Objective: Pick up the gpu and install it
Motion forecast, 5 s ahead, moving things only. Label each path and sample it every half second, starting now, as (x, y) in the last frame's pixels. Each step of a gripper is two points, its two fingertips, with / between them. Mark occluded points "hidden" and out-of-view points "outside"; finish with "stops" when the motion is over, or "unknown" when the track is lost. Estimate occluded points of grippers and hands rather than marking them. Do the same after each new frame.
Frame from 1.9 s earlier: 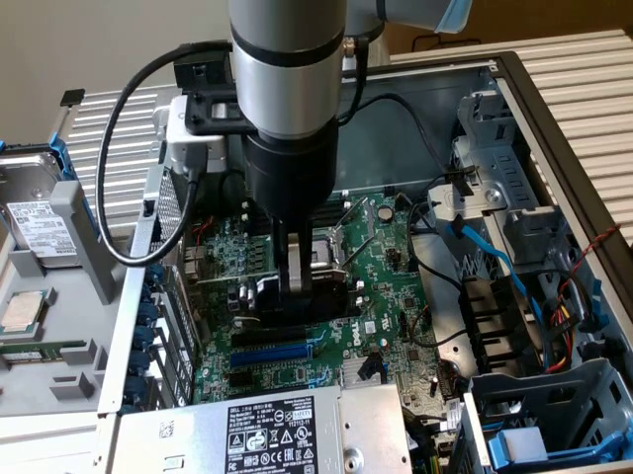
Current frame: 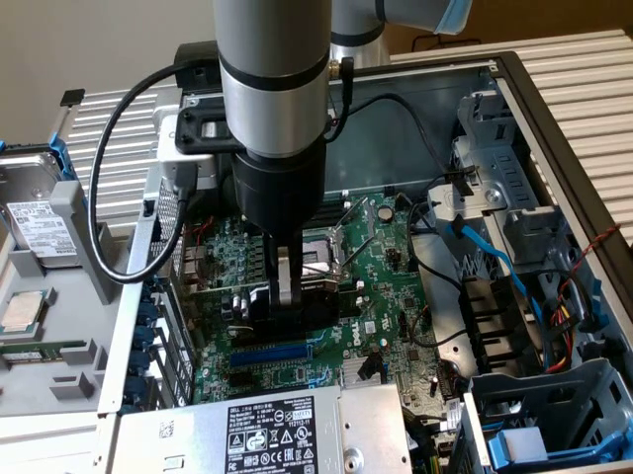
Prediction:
graphics card: (267, 310) (267, 310) (264, 310) (260, 311) (260, 312) (260, 314) stops
robot gripper: (286, 314)/(286, 294) (285, 314)/(285, 294) (282, 314)/(282, 295) (278, 315)/(278, 295) (278, 317)/(278, 297) (278, 318)/(278, 298) (278, 320)/(278, 300) stops

